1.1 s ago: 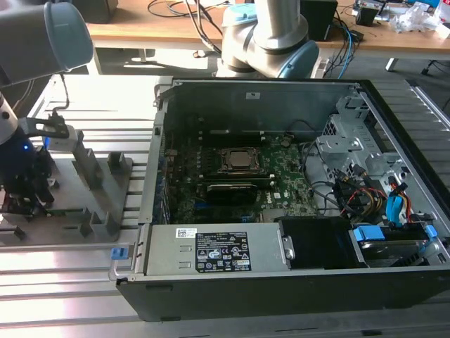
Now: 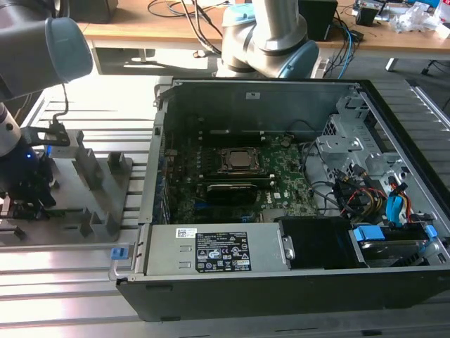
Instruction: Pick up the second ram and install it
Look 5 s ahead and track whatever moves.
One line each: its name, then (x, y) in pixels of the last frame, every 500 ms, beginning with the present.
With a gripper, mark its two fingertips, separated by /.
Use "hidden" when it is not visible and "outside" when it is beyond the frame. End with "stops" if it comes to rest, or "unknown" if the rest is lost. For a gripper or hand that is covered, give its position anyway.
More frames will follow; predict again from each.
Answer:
green RAM stick: (44, 214) (44, 214) (44, 214) (44, 214) (44, 214) (41, 212) (39, 210) (35, 206) (30, 199) (25, 192) (20, 184)
gripper: (44, 220)/(39, 234) (43, 222)/(38, 236) (43, 223)/(37, 236) (40, 229)/(40, 231) (40, 229)/(40, 231) (40, 229)/(40, 231) (40, 229)/(40, 231) (34, 222)/(33, 224) (28, 215)/(27, 217) (23, 209)/(22, 211) (17, 202)/(16, 204)

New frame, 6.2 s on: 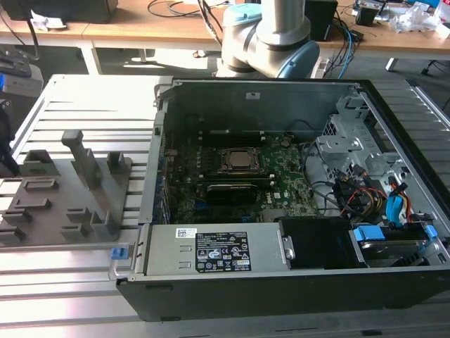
green RAM stick: (9, 170) (7, 163) (5, 156) (3, 148) (0, 141) (0, 131) (0, 120) (0, 109) (0, 96) (0, 80) hidden
gripper: (8, 191)/(7, 193) (2, 184)/(1, 187) outside outside outside outside outside outside outside outside outside

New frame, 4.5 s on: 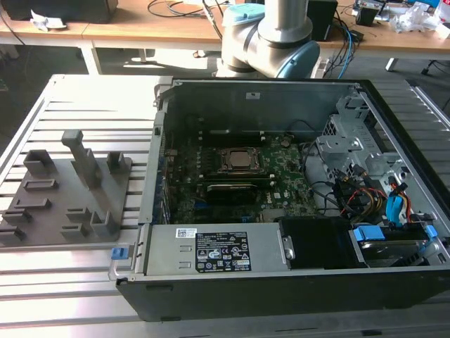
green RAM stick: (0, 80) hidden hidden hidden (0, 67) (15, 74) (32, 75) (48, 75) (66, 76) (80, 76) (95, 77)
gripper: outside outside outside outside outside (11, 97)/(10, 99) (30, 97)/(29, 99) (46, 97)/(45, 99) (62, 97)/(61, 99) (79, 97)/(78, 99) (92, 97)/(91, 99)

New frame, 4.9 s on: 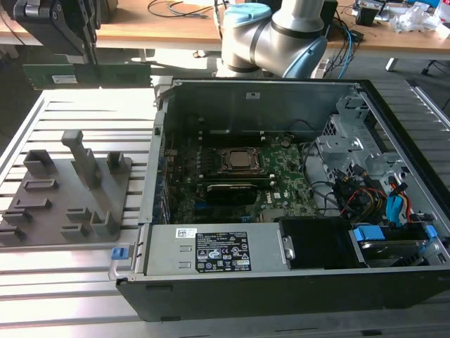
green RAM stick: (89, 77) (117, 77) (132, 78) (144, 78) (156, 79) (169, 79) (184, 79) (193, 76) (200, 71) (214, 76) (233, 87)
gripper: (89, 97)/(89, 99) (115, 98)/(115, 100) (130, 98)/(130, 100) (142, 98)/(141, 100) (152, 98)/(151, 100) (166, 98)/(166, 100) (181, 98)/(181, 100) (194, 98)/(194, 100) (197, 91)/(197, 93) (211, 92)/(211, 93) (231, 100)/(231, 102)

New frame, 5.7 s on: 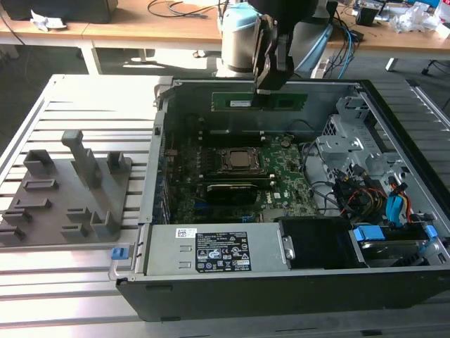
green RAM stick: (259, 102) (259, 108) (259, 114) (259, 120) (259, 126) (259, 127) (259, 128) (259, 129) (259, 132) (259, 134) (258, 137)
gripper: (253, 115)/(253, 117) (256, 123)/(256, 125) (256, 130)/(256, 131) (255, 134)/(256, 136) (255, 138)/(256, 140) (255, 141)/(256, 142) (255, 141)/(256, 142) (255, 141)/(256, 142) (255, 143)/(255, 145) (255, 146)/(255, 148) (254, 148)/(254, 150)

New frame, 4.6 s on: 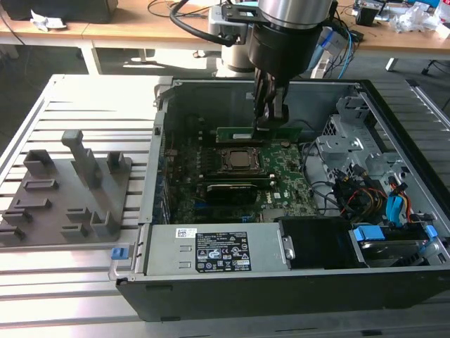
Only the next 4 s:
green RAM stick: (258, 135) (258, 137) (257, 140) (257, 143) (256, 145) (256, 148) (256, 150) (255, 153) (255, 155)
gripper: (254, 146)/(255, 148) (254, 149)/(254, 150) (254, 152)/(254, 153) (253, 154)/(253, 156) (253, 156)/(253, 158) (252, 159)/(253, 161) (252, 162)/(252, 164) (252, 164)/(252, 166) (251, 166)/(251, 168)

